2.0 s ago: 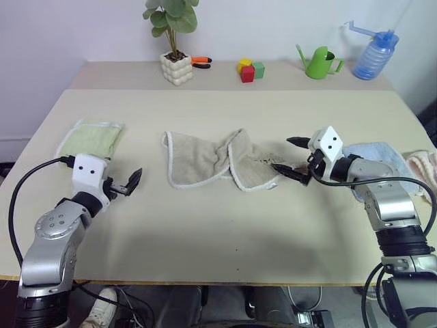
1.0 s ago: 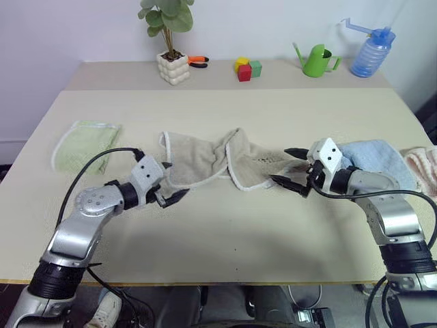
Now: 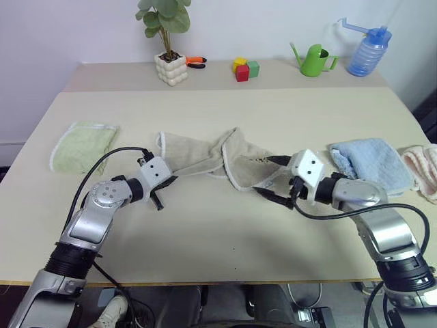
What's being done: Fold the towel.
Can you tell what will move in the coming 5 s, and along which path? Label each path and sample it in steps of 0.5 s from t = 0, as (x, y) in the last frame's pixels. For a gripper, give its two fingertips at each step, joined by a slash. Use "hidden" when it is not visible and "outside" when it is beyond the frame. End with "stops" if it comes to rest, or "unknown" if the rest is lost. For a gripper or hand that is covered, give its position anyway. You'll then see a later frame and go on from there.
beige towel with white trim: (225, 159) (224, 160) (224, 155) (229, 136) (221, 109) (211, 133) (212, 169) (213, 164) stops
left gripper: (176, 176)/(178, 177) (174, 178)/(176, 180) (170, 169)/(172, 170) (154, 115)/(155, 117) (134, 87)/(135, 89) (120, 145)/(122, 147) (125, 182)/(128, 185) (135, 165)/(137, 167) (129, 157)/(138, 162) (123, 141)/(143, 150) (159, 141)/(177, 156)
right gripper: (266, 158)/(253, 187) (250, 169)/(239, 189) (252, 170)/(250, 172) (299, 112)/(298, 114) (315, 88)/(313, 91) (307, 137)/(305, 141) (304, 165)/(302, 171) (294, 149)/(292, 154) (296, 140)/(290, 150) (307, 135)/(291, 154) (308, 161)/(286, 170)

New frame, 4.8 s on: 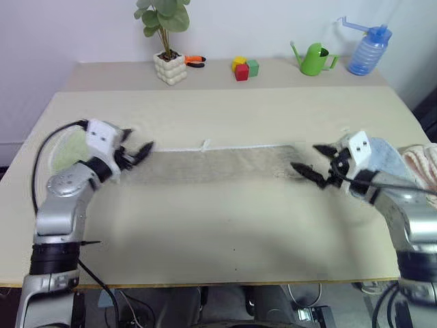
beige towel with white trim: (214, 164) (214, 164) (225, 166) (236, 166) (221, 167) (214, 167) (213, 167) (213, 167) (210, 166) (199, 163) (188, 160)
left gripper: (133, 130)/(154, 141) (197, 159)/(211, 178) (197, 165)/(211, 185) (198, 170)/(211, 189) (197, 172)/(210, 191) (187, 169)/(202, 186) (169, 172)/(185, 185) (155, 190)/(174, 193) (150, 188)/(167, 184) (144, 164)/(154, 163) (138, 140)/(141, 142)
right gripper: (313, 146)/(290, 163) (301, 184)/(281, 182) (311, 168)/(301, 170) (318, 149)/(318, 154) (272, 166)/(271, 169) (259, 156)/(254, 161) (252, 154)/(248, 158) (247, 144)/(237, 163) (245, 135)/(229, 166) (242, 142)/(227, 173) (239, 149)/(224, 180)

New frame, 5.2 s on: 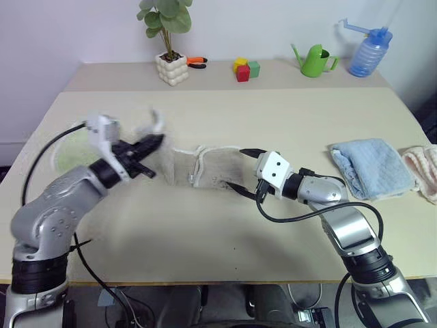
beige towel with white trim: (194, 160) (210, 163) (214, 166) (214, 166) (214, 166) (213, 168) (214, 168) (213, 167) (213, 167) (210, 168) (205, 169)
left gripper: (163, 134)/(165, 136) (221, 168)/(224, 170) (235, 178)/(240, 189) (217, 151)/(224, 161) (198, 148)/(200, 150) (208, 156)/(209, 159) (198, 154)/(204, 159) (172, 148)/(191, 156) (164, 157)/(184, 169) (166, 161)/(185, 175) (166, 165)/(185, 179)
right gripper: (239, 150)/(225, 182) (257, 150)/(241, 179) (262, 148)/(249, 179) (266, 147)/(255, 169) (243, 143)/(241, 146) (221, 158)/(219, 160) (235, 158)/(229, 164) (256, 146)/(238, 163) (255, 166)/(235, 175) (243, 172)/(223, 177) (227, 174)/(221, 177)

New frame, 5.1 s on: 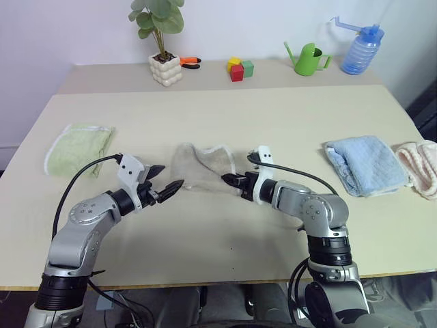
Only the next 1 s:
beige towel with white trim: (204, 169) (296, 162) (379, 161)
left gripper: (165, 166)/(184, 180) (183, 162)/(200, 176) (203, 159)/(218, 174)
right gripper: (224, 174)/(221, 177) (312, 173)/(309, 175) (393, 177)/(389, 180)

